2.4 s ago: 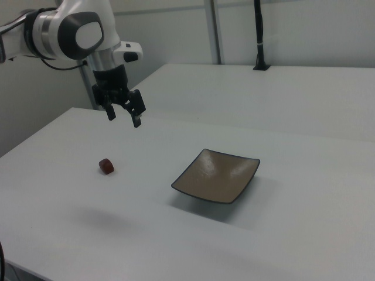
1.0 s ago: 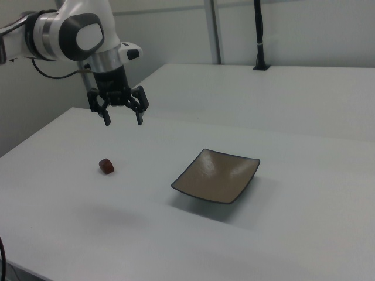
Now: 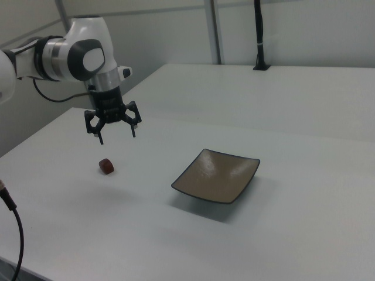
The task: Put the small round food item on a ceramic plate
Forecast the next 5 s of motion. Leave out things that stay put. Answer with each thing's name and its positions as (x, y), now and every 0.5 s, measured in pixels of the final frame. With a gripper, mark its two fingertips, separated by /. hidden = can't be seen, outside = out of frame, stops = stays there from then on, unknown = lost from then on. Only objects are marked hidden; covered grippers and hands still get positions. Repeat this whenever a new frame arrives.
small reddish-brown food item: (106, 166) (106, 166) (106, 166) (106, 166) (107, 166) (108, 166) (108, 166) (109, 155) (109, 139) (127, 136) (147, 135)
gripper: (134, 137)/(104, 144) (126, 138)/(99, 145) (113, 147)/(92, 154) (111, 154)/(96, 159) (111, 158)/(96, 164) (113, 161)/(98, 167) (111, 164)/(104, 167) (110, 162)/(106, 164) (112, 139)/(109, 141) (116, 123)/(113, 124) (141, 123)/(138, 123)

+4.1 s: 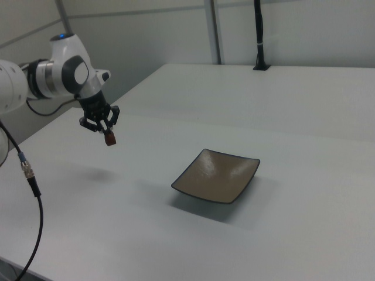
small reddish-brown food item: (110, 138) (130, 136) (150, 135) (170, 137) (192, 151) (213, 166) (216, 170) (215, 173) stops
gripper: (111, 137)/(108, 138) (118, 122)/(115, 123) (145, 124)/(142, 124) (172, 135)/(169, 135) (199, 150)/(196, 150) (218, 165)/(216, 165) (224, 174)/(219, 174) (234, 165)/(209, 164) (216, 137)/(189, 136) (167, 116)/(140, 110) (145, 116)/(118, 111)

